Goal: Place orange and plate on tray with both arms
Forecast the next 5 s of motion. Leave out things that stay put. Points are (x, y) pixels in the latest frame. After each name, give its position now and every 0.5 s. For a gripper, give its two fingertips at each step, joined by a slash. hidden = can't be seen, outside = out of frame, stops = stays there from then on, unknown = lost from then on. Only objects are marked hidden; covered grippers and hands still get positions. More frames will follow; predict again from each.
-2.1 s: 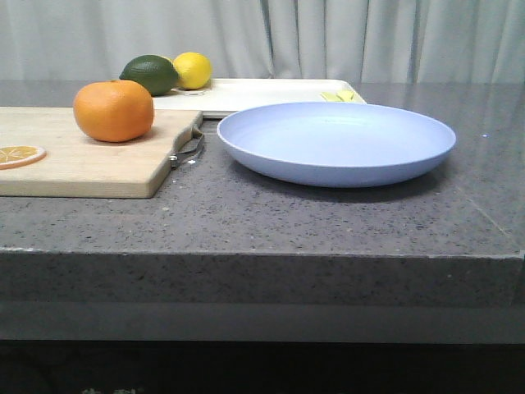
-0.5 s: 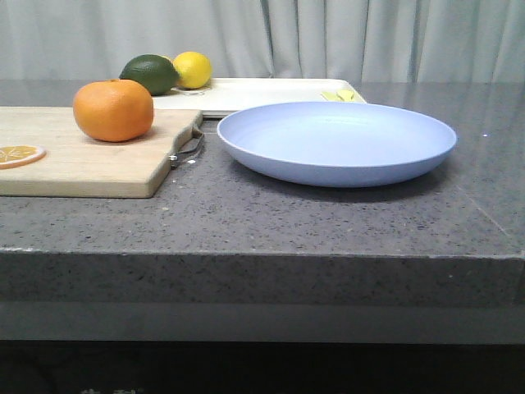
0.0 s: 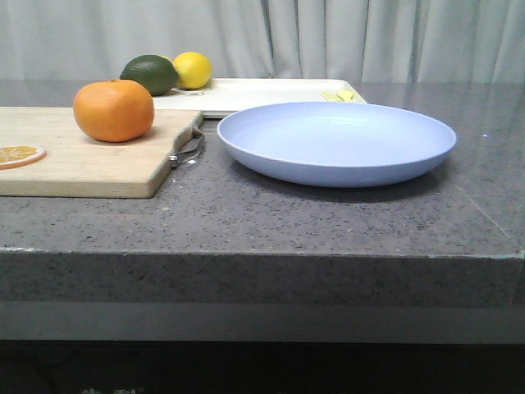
orange: (113, 111) (113, 111) (113, 111) (113, 111) (113, 111) (113, 111) (113, 111) (120, 104) (196, 28) (313, 88) (319, 103)
robot's left gripper: outside outside outside outside (50, 78)/(119, 76) (159, 132)/(216, 134) (167, 174)/(223, 177) (169, 177)/(215, 180) (243, 95)/(290, 94) (370, 145)/(426, 150) (378, 167)/(440, 175)

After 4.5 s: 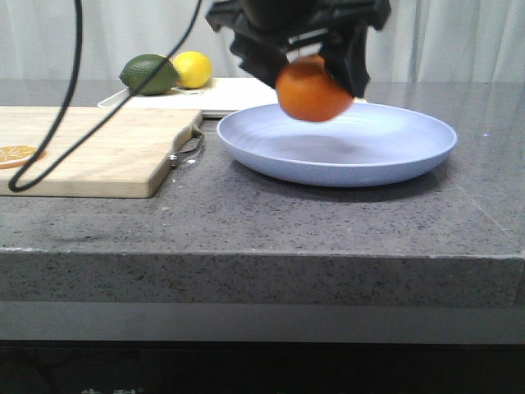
orange: (314, 89) (319, 103) (324, 117) (326, 122) stops
robot's left gripper: (371, 146)/(427, 151) (378, 167)/(441, 175) (375, 149)/(443, 157) (365, 91)/(389, 93) (315, 80)/(315, 80) (93, 80)/(93, 80) outside outside stops
robot's right gripper: outside outside outside outside outside outside outside outside (519, 25)/outside (419, 101)/(482, 114) (419, 128)/(458, 136)

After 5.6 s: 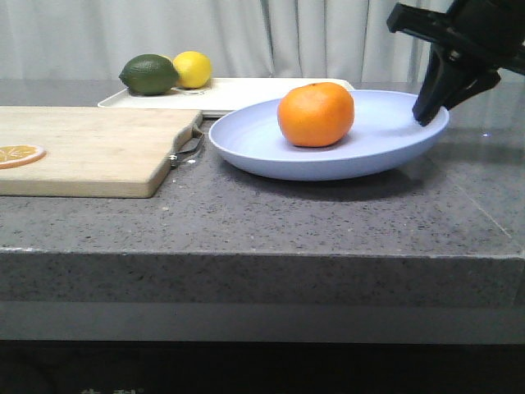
orange: (316, 115) (267, 66) (253, 52) (242, 51) (243, 58) (251, 74) (256, 84) stops
light blue plate: (329, 135) (274, 85) (256, 67) (242, 62) (237, 67) (238, 81) (239, 89) stops
robot's right gripper: (426, 113)/(431, 115) (365, 76)/(369, 78) (331, 60)/(334, 62) (318, 65)/(321, 67) (309, 83)/(312, 85) (306, 81)/(313, 87) (312, 51)/(336, 68) outside outside outside outside

